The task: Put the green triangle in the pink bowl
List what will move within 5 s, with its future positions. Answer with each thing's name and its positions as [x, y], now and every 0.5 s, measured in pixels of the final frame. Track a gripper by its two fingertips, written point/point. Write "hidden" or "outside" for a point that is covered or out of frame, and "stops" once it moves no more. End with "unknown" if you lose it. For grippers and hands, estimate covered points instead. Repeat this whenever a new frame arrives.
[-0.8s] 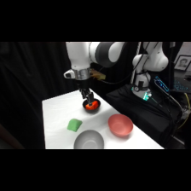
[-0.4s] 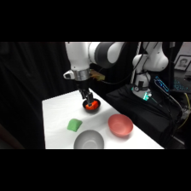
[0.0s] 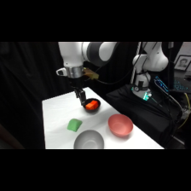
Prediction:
green soft triangle: [74, 125] [74, 125] [74, 125] [74, 125] [74, 125] [74, 125] [74, 126] [74, 125] [74, 122] [78, 115] [87, 110]
black robot gripper: [77, 98]/[83, 105] [70, 102]/[75, 110] [68, 108]/[72, 116] [68, 113]/[72, 122] [70, 117]/[74, 126] [72, 120]/[75, 128] [73, 123]/[74, 126] [73, 123]/[74, 125] [74, 120]/[74, 121] [77, 113]/[78, 114] [87, 107]/[88, 109]

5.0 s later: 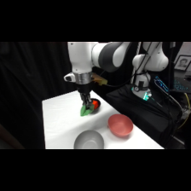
green soft triangle: [87, 110] [100, 109] [111, 111] [116, 115] [122, 119] [121, 122] [120, 125] [120, 127] stops
black robot gripper: [87, 107]/[88, 109] [100, 106]/[102, 108] [112, 109]/[113, 110] [117, 113]/[119, 114] [122, 117]/[124, 118] [120, 119]/[123, 121] [117, 119]/[123, 123] [114, 116]/[125, 125] [114, 114]/[125, 122] [113, 109]/[125, 116] [112, 101]/[124, 109]

